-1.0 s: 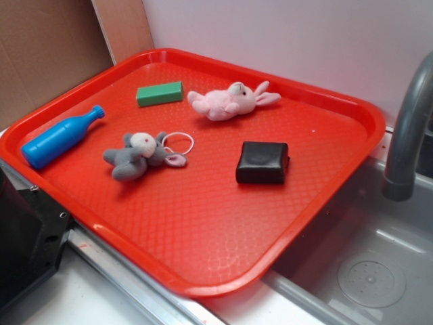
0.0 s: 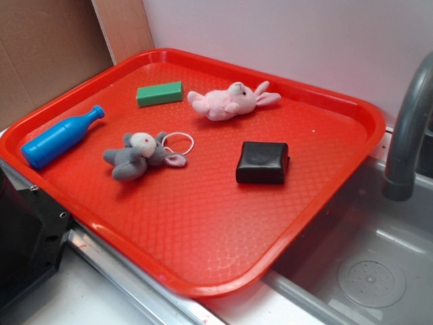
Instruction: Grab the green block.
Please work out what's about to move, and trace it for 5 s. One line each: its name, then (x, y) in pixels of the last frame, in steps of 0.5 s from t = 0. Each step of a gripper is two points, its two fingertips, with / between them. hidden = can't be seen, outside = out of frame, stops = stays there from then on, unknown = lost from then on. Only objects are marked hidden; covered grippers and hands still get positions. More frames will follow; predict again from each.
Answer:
green block: (160, 94) (160, 94) (160, 94) (160, 94) (160, 94) (160, 94) (160, 93) (157, 92) (143, 63) hidden hidden
robot's right gripper: outside outside (171, 11)/(170, 31) (147, 39)/(150, 57) (140, 63)/(144, 81) (161, 73)/(164, 93) (164, 89)/(166, 106) (162, 90)/(165, 104) (141, 59)/(158, 72) outside outside

